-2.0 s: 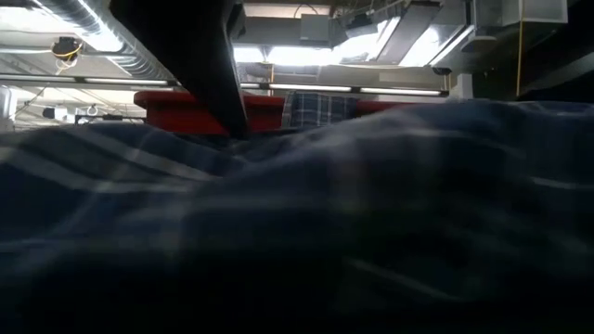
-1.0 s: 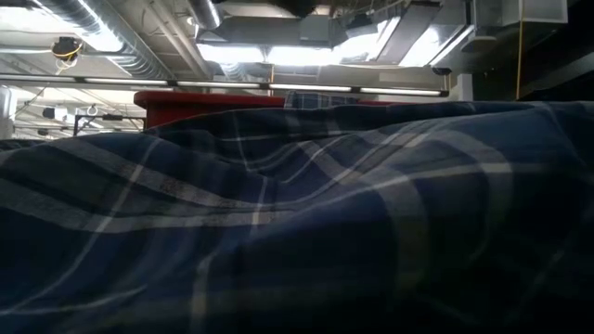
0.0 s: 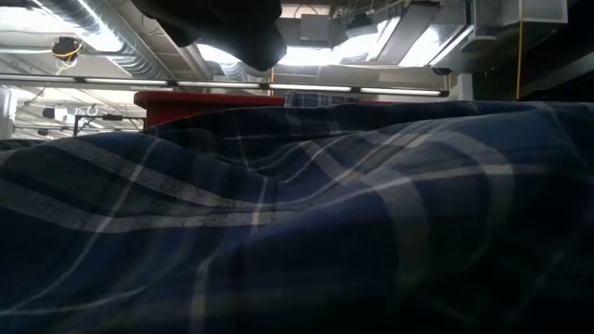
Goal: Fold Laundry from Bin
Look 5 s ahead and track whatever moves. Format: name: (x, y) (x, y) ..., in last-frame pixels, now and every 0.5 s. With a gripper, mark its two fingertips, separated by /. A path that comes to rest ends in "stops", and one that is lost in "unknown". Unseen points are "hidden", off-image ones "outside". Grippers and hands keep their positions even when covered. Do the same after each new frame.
left gripper: (262, 71)/(279, 57) (263, 70)/(280, 56) (281, 71)/(297, 57) outside outside outside outside outside outside outside outside

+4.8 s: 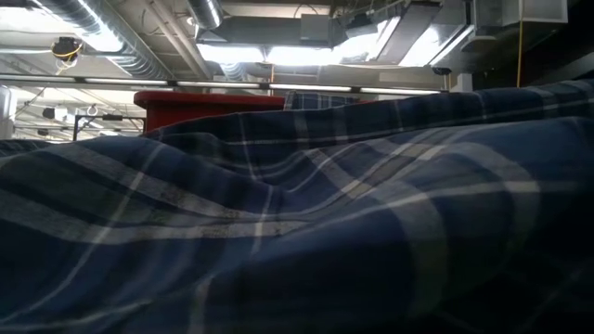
blue plaid shirt: (312, 220) (310, 219) (306, 216) (302, 219) stops

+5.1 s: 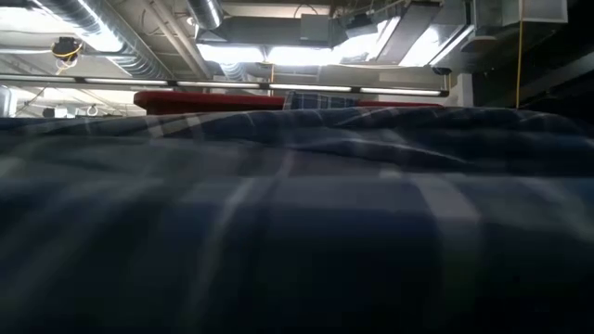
left gripper: outside outside outside outside outside outside (186, 182)/(209, 168) (213, 190)/(236, 176) (215, 190)/(235, 176) (212, 178)/(232, 167) (197, 181)/(218, 170)

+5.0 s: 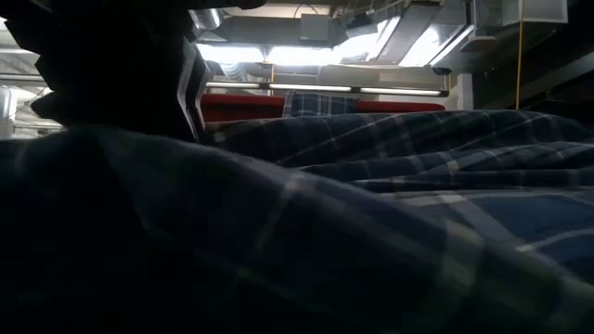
left gripper: (197, 181)/(218, 170) (32, 181)/(51, 172) outside outside outside (252, 46)/(279, 46) (253, 56)/(282, 57) (254, 50)/(282, 54) (254, 45)/(282, 51) stops
right gripper: outside outside outside outside outside (453, 61)/(478, 61) (473, 133)/(506, 133) (473, 149)/(509, 149) (475, 163)/(510, 163) (483, 169)/(507, 169) (488, 167)/(504, 167)

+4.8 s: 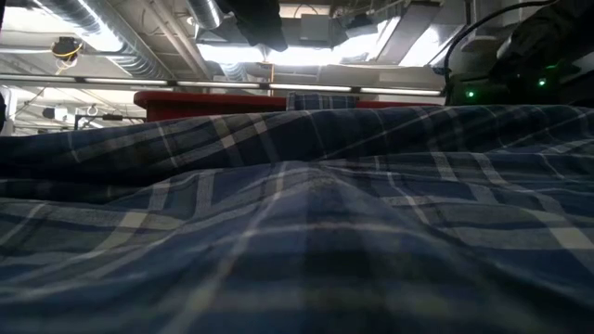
left gripper: (254, 45)/(282, 51) (254, 45)/(282, 51) (255, 46)/(282, 51) (255, 46)/(283, 52) (286, 63)/(295, 68) (281, 94)/(294, 88) (283, 94)/(302, 90) (293, 93)/(308, 92) (298, 94)/(304, 93) (281, 97)/(299, 95) (289, 96)/(302, 95)
right gripper: (487, 172)/(506, 172) (489, 160)/(501, 160) (492, 137)/(500, 137) (498, 96)/(507, 96) stops

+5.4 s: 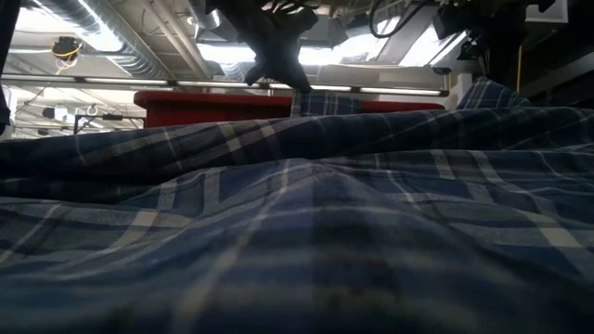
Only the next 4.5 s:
blue plaid shirt: (305, 223) (306, 219) (308, 214) (311, 207) (312, 192) (308, 189) (303, 193) (303, 186) (283, 195) (283, 206)
left gripper: (303, 93)/(310, 91) (271, 45)/(279, 43) (245, 7)/(253, 6) outside outside outside outside outside outside outside
right gripper: (498, 94)/(507, 94) (504, 77)/(513, 77) (529, 43)/(537, 44) (572, 12)/(580, 14) outside outside outside outside outside outside

